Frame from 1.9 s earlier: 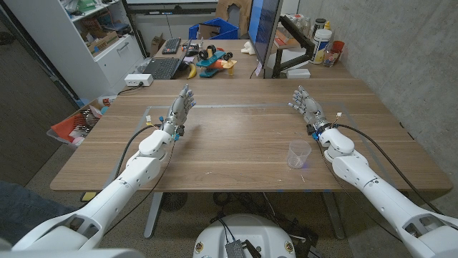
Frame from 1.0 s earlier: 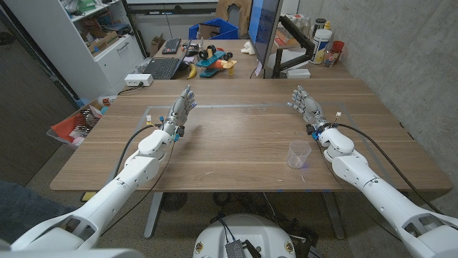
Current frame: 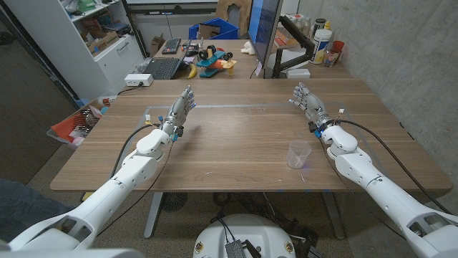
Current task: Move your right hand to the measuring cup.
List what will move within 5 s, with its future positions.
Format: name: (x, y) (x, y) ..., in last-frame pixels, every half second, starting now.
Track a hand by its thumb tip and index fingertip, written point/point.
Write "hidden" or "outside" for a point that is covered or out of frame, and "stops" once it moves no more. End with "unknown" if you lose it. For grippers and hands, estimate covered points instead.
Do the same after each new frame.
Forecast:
robot's right hand: (296, 85) (297, 82) (299, 80) (300, 80) (301, 78) (301, 78) (301, 78) (302, 78) (303, 79) stops

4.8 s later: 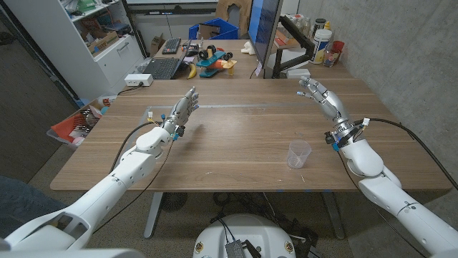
right robot hand: (308, 86)/(302, 77) (308, 88)/(302, 78) (308, 89)/(301, 79) (308, 91)/(301, 80) (308, 94)/(301, 83) (308, 98)/(301, 86) (308, 102)/(301, 90) (307, 107)/(300, 93) (304, 110)/(298, 95) (300, 114)/(294, 97) (296, 117)/(291, 100)

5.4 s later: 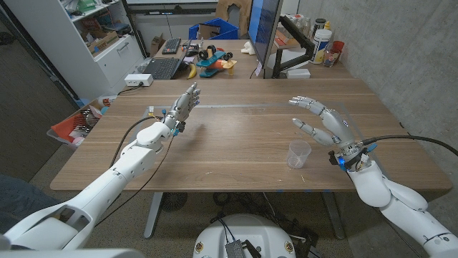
right robot hand: (293, 120)/(288, 102) (290, 123)/(286, 105) (288, 125)/(284, 108) (287, 128)/(283, 110) (287, 130)/(284, 112) (287, 133)/(284, 115) (285, 136)/(282, 119) (283, 140)/(280, 123) (282, 142)/(279, 125) (281, 144)/(278, 128) (280, 146)/(277, 130)

